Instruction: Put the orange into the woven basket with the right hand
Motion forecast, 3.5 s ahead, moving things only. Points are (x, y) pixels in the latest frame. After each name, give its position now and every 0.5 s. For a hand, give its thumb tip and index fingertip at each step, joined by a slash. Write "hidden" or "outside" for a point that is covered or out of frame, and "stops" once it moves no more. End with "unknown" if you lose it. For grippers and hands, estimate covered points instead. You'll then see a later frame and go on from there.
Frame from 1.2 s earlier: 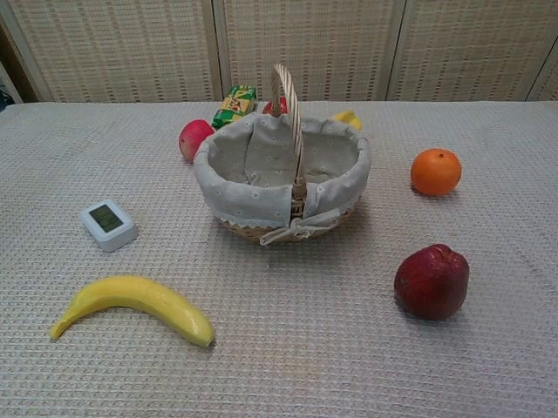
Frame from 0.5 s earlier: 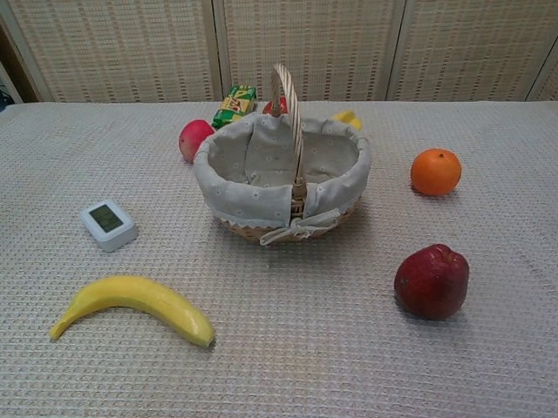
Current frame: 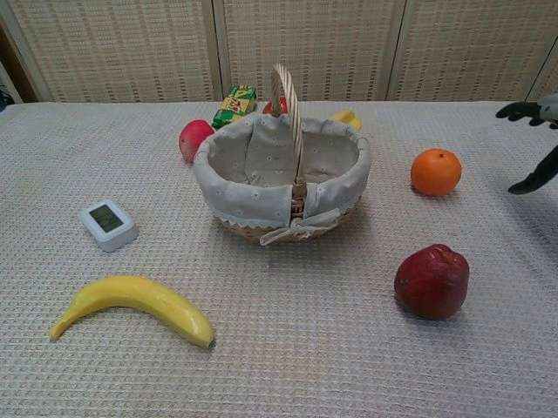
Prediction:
orange: (436, 172) (436, 172) (434, 169) (427, 153) (389, 109) (356, 104) (302, 152) (272, 178)
five-fingered robot hand: (510, 190)/(498, 115) (442, 192)/(436, 128) (433, 188)/(432, 138) (412, 165)/(411, 130) (373, 118)/(371, 85) (342, 117)/(336, 64) (344, 139)/(334, 64) (418, 154)/(394, 65)

